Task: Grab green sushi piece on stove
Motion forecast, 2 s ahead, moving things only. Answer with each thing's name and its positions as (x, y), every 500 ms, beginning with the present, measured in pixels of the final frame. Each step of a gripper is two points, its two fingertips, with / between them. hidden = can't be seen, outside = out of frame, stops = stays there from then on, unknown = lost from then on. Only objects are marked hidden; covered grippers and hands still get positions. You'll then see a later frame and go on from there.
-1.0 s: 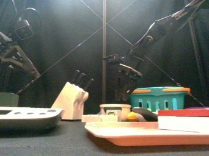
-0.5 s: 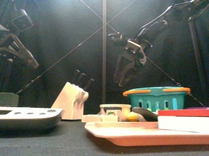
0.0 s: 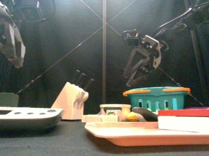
left gripper: (17, 67)/(22, 66) (0, 87)/(4, 88) (1, 98)/(10, 98) (3, 102)/(11, 102) (3, 102)/(11, 102)
right gripper: (125, 77)/(128, 86) (129, 81)/(132, 90) (129, 87)/(134, 95) (130, 91)/(134, 99) (130, 91)/(134, 99)

